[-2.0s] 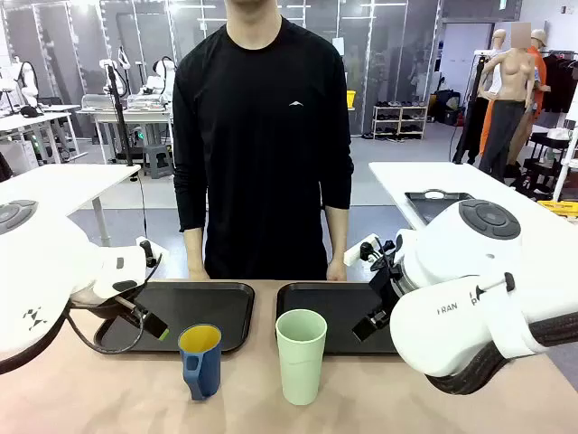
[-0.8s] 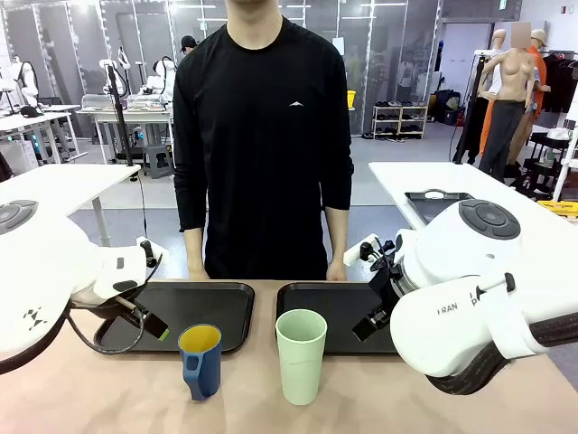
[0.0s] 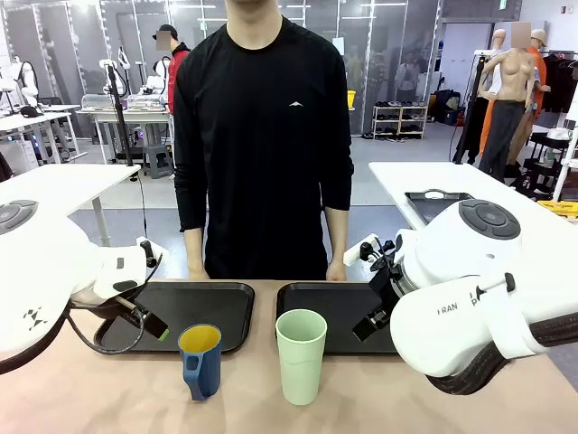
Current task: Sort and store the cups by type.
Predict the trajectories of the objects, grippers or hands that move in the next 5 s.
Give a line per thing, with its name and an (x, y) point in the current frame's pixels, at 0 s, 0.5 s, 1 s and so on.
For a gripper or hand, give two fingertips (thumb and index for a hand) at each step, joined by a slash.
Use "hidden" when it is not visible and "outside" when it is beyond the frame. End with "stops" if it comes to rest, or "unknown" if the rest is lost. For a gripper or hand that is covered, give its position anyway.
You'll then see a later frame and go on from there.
hand on the right: (328, 286)/(335, 297) (328, 287)/(335, 298) (328, 288)/(335, 299) (327, 288)/(334, 299) (326, 286)/(333, 298) (326, 286)/(334, 297) (327, 286)/(334, 297) (327, 286)/(334, 298) (325, 286)/(332, 298) (322, 284)/(330, 296) (289, 234)/(303, 255)
robot's left gripper: (163, 335)/(135, 315) (163, 335)/(135, 315) (161, 324)/(131, 303) (161, 289)/(126, 268) (163, 283)/(127, 259) (162, 282)/(126, 258) (128, 281)/(90, 265) (101, 289)/(61, 282) stops
robot's right gripper: (389, 312)/(359, 334) (389, 312)/(359, 334) (399, 306)/(367, 330) (406, 271)/(366, 296) (405, 261)/(360, 282) (406, 260)/(361, 282) (435, 259)/(389, 274) (464, 267)/(421, 274) (462, 277)/(422, 280) (461, 282)/(421, 283) (461, 282)/(421, 283)

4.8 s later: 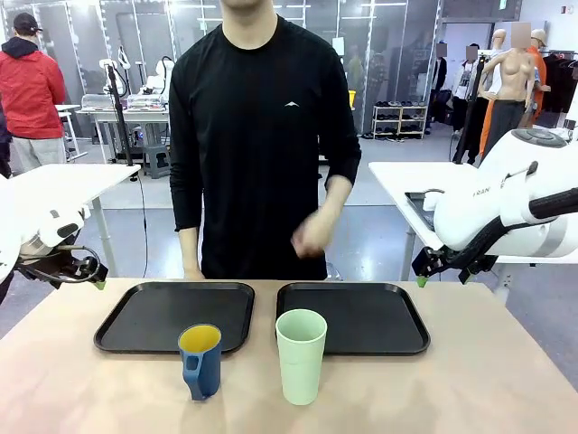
hand on the left: (205, 290)/(197, 301) (204, 288)/(196, 299) (198, 289)/(190, 300) (193, 289)/(184, 300) (204, 289)/(196, 299) (210, 290)/(202, 301) stops
hand on the right: (294, 241)/(301, 256) (282, 223)/(306, 254) (279, 232)/(302, 264) (276, 241)/(299, 274) (279, 246)/(300, 280) (281, 248)/(301, 283) (280, 246)/(299, 280) stops
robot's right gripper: (461, 282)/(421, 283) (461, 282)/(421, 283) (461, 282)/(421, 283) (461, 282)/(421, 283) (459, 282)/(420, 284) (448, 285)/(422, 302) (453, 275)/(451, 306) (445, 281)/(457, 313) (444, 281)/(456, 313) (422, 309)/(438, 340) (382, 338)/(398, 372)

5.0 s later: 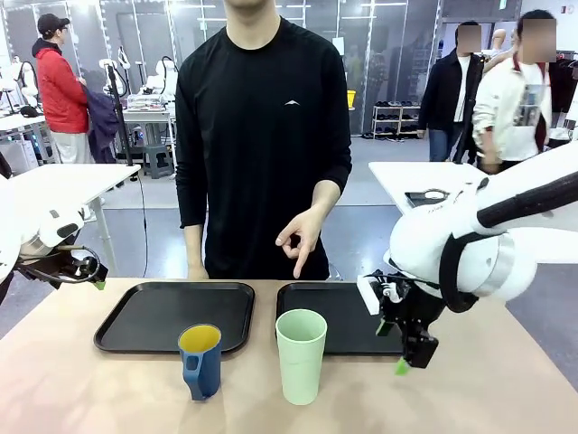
hand on the right: (276, 243)/(296, 278) (277, 243)/(296, 276) (278, 241)/(298, 275) (276, 240)/(295, 274) (276, 240)/(295, 274) (276, 240)/(295, 275) (275, 241)/(294, 275) (275, 242)/(294, 276) (275, 243)/(294, 277) (275, 244)/(294, 278) (281, 240)/(291, 260)
robot's right gripper: (382, 338)/(398, 372) (359, 338)/(372, 376) (343, 341)/(353, 379) (333, 336)/(344, 372) (333, 335)/(343, 371) (325, 338)/(337, 373) (310, 339)/(324, 374) (295, 332)/(310, 366) (282, 342)/(297, 375) (276, 352)/(292, 385) (275, 366)/(285, 385)

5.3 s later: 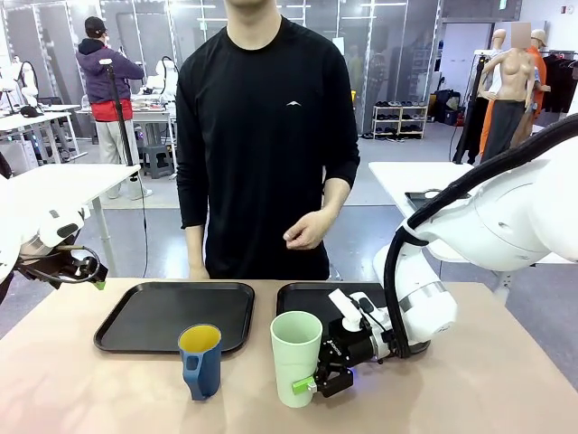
light green cup: (296, 357) (298, 329) (302, 318) (303, 320) (303, 320) (303, 320) (303, 320) (303, 320) (288, 310) (264, 293) (240, 276)
hand on the left: (210, 289)/(201, 300) (212, 291)/(204, 302) (211, 290)/(203, 301) (210, 288)/(202, 299) (208, 264)/(198, 274) (202, 230)/(186, 252) (200, 239)/(182, 270) (199, 241)/(179, 273) (200, 242)/(180, 274) (204, 242)/(184, 273) (208, 243)/(187, 273)
hand on the right: (285, 237)/(288, 246) (319, 272)/(326, 282) (321, 281)/(329, 292) (322, 284)/(329, 295) (322, 285)/(329, 296) (320, 283)/(328, 294) (317, 279)/(324, 289) (312, 273)/(320, 283) (313, 270)/(321, 280) (318, 269)/(326, 279) (323, 267)/(331, 278)
robot's right gripper: (276, 360)/(291, 389) (278, 332)/(290, 361) (284, 321)/(296, 351) (285, 322)/(296, 352) (285, 322)/(296, 352) (285, 322)/(296, 352) (285, 322)/(296, 352) (285, 322)/(296, 352) (285, 321)/(296, 351) (265, 295)/(270, 321) (232, 279)/(233, 300)

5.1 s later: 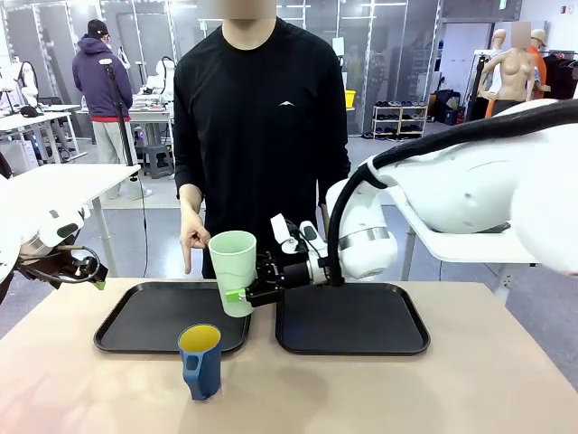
light green cup: (235, 272) (207, 268) (190, 274) (190, 281) (187, 288) stops
hand on the left: (209, 243)/(188, 273) (207, 244)/(187, 274) (209, 243)/(187, 274) (210, 243)/(187, 274) (210, 243)/(188, 274) (207, 243)/(184, 273) (209, 276)/(198, 291) (210, 285)/(201, 296) stops
robot's right gripper: (226, 276)/(227, 297) (200, 269)/(198, 290) (184, 277)/(179, 296) (184, 283)/(179, 302) (182, 292)/(177, 311) (184, 291)/(179, 312) (188, 290)/(183, 311) (198, 293)/(193, 313) (213, 293)/(207, 312) stops

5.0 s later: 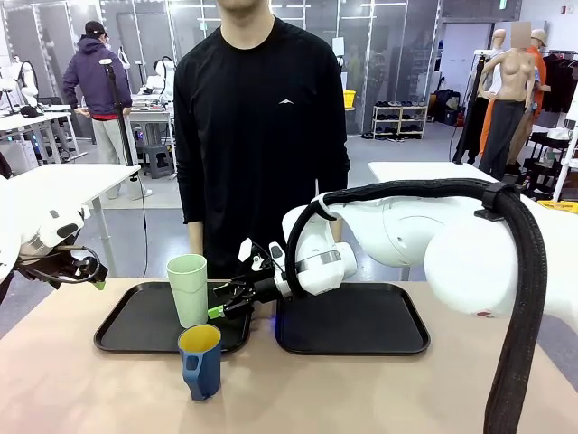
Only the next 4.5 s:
hand on the left: (210, 286)/(201, 297) (210, 285)/(201, 296) (187, 173)/(176, 173) (165, 53)/(150, 42) (203, 207)/(178, 241) (217, 248)/(191, 295) (220, 246)/(193, 292) (226, 246)/(199, 291) (230, 248)/(201, 292) (232, 251)/(202, 294)
hand on the right: (326, 269)/(333, 279) (326, 269)/(333, 279) (326, 272)/(333, 281) (325, 274)/(332, 283) (315, 276)/(324, 279) (314, 271)/(319, 275) (310, 273)/(314, 278) (320, 276)/(326, 280) (327, 277)/(335, 282) (328, 278)/(336, 282)
robot's left gripper: (101, 286)/(62, 284) (101, 286)/(62, 284) (101, 286)/(61, 284) (101, 286)/(61, 284) (101, 286)/(61, 284) (100, 286)/(61, 284) (101, 286)/(61, 284) (100, 286)/(61, 284) (92, 305)/(59, 291) (62, 341)/(63, 306)
robot's right gripper: (215, 295)/(209, 314) (215, 295)/(209, 314) (244, 288)/(237, 311) (311, 293)/(299, 321) (384, 313)/(380, 344) (412, 311)/(416, 339) stops

